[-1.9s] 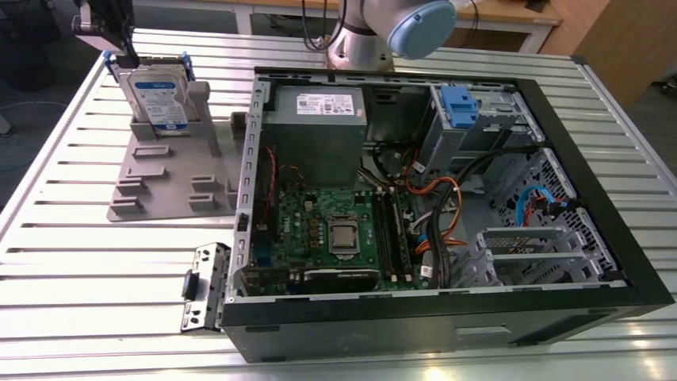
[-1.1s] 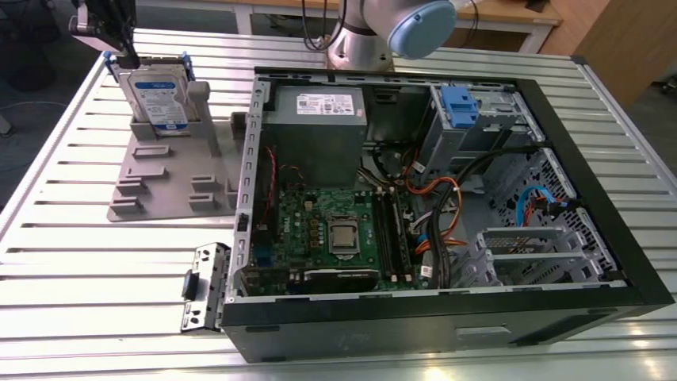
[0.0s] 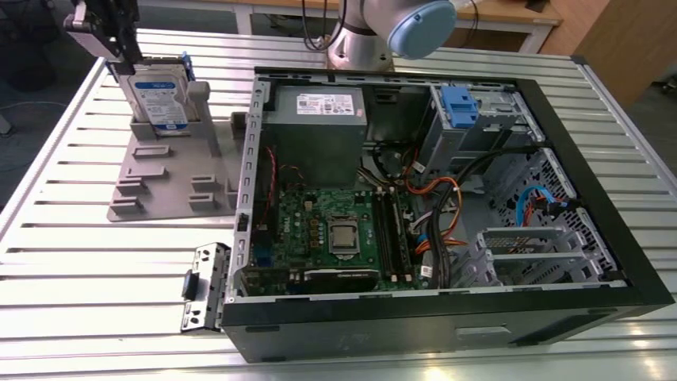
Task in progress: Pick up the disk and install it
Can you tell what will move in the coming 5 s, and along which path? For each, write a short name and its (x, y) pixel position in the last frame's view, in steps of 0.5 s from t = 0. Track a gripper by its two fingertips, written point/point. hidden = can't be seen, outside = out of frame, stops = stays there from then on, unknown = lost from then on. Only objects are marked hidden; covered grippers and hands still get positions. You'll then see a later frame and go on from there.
gripper: (138, 63)/(132, 75) (139, 59)/(130, 77) (139, 58)/(129, 78) (139, 58)/(129, 78) (140, 58)/(129, 77) (141, 57)/(131, 76) (142, 55)/(132, 74) (144, 52)/(135, 70) (146, 49)/(136, 67) stops

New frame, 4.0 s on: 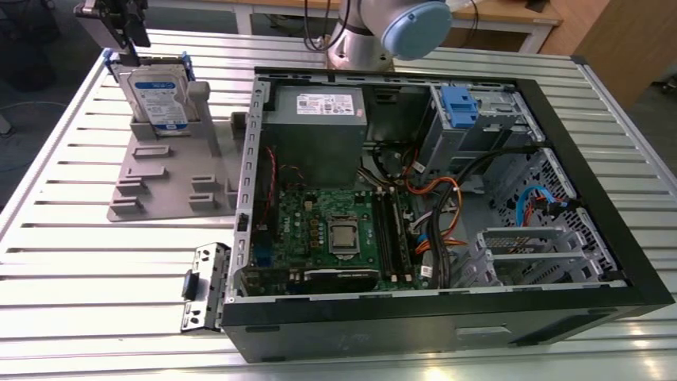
gripper: (146, 49)/(136, 67) (147, 47)/(138, 65) (145, 46)/(136, 64) (144, 49)/(135, 67) (145, 55)/(138, 73) (147, 60)/(141, 78) (149, 65)/(143, 83) (151, 70)/(146, 88) (152, 75)/(148, 93) stops

